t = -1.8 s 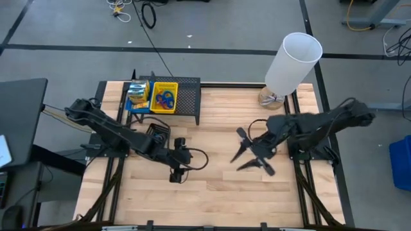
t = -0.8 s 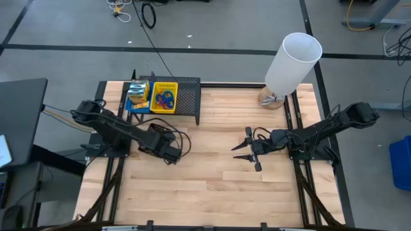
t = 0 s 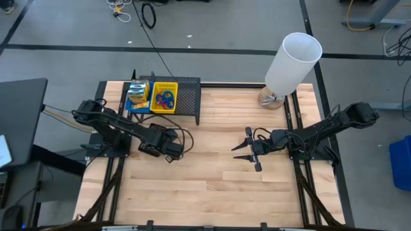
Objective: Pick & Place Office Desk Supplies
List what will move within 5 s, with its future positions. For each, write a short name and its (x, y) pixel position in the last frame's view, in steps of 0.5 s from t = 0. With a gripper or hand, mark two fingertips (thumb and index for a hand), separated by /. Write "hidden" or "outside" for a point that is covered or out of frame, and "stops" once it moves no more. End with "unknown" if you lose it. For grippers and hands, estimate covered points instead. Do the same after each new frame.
black basket with rubber bands: (155, 141) (164, 143) (173, 145) (180, 147) (180, 148) (180, 148) (180, 148) (181, 146) (185, 146) (188, 148) (183, 150)
robot's left gripper: (164, 142)/(166, 145) (175, 147)/(175, 147) (189, 161)/(189, 161) (177, 164)/(176, 167) (171, 163)/(168, 167) (171, 164)/(168, 170) (172, 158)/(167, 168) (173, 155)/(171, 158) (179, 157)/(179, 158) (182, 153)/(182, 153) (180, 166)/(180, 167)

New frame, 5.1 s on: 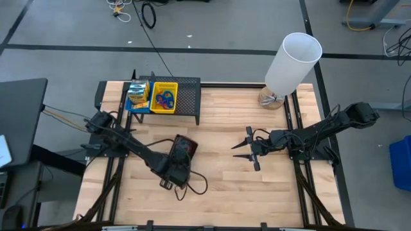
black basket with rubber bands: (182, 151) (179, 151) (180, 151) (184, 146) (186, 138) (192, 127) (192, 106) (191, 97) stops
robot's left gripper: (179, 168)/(179, 168) (177, 166)/(174, 172) (177, 162)/(176, 167) (182, 160)/(182, 160) (185, 152)/(185, 152) (188, 139)/(188, 139) (190, 119)/(190, 119) (187, 110)/(187, 110) (187, 111)/(187, 113) (187, 107)/(186, 114) (186, 94)/(186, 104)

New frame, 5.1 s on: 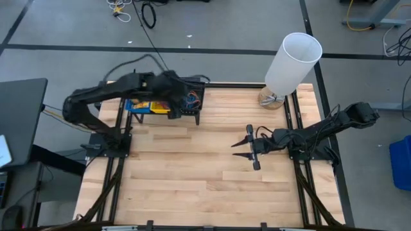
robot's left gripper: (184, 91)/(186, 101) (166, 97)/(166, 109) (158, 139)/(153, 150) (155, 168)/(147, 177) (152, 177)/(144, 185) (165, 158)/(159, 167) (170, 141)/(166, 150) (170, 136)/(167, 145) (171, 135)/(168, 143) (168, 135)/(164, 145) (164, 132)/(161, 141)
robot's right gripper: (232, 154)/(231, 147) (237, 155)/(235, 147) (270, 161)/(266, 153) (288, 163)/(282, 156) (286, 168)/(280, 161) (276, 166)/(271, 159) (269, 156)/(266, 148) (258, 145)/(256, 138) (255, 141)/(255, 134) stops

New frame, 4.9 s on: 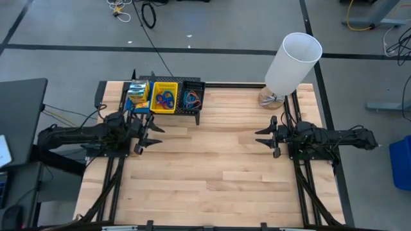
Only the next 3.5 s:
human hand: outside outside outside outside outside (1, 229)/(4, 223) (2, 223)/(9, 217) (4, 215)/(14, 210)
robot's left gripper: (165, 132)/(162, 141) (161, 131)/(160, 140) (160, 138)/(156, 148) stops

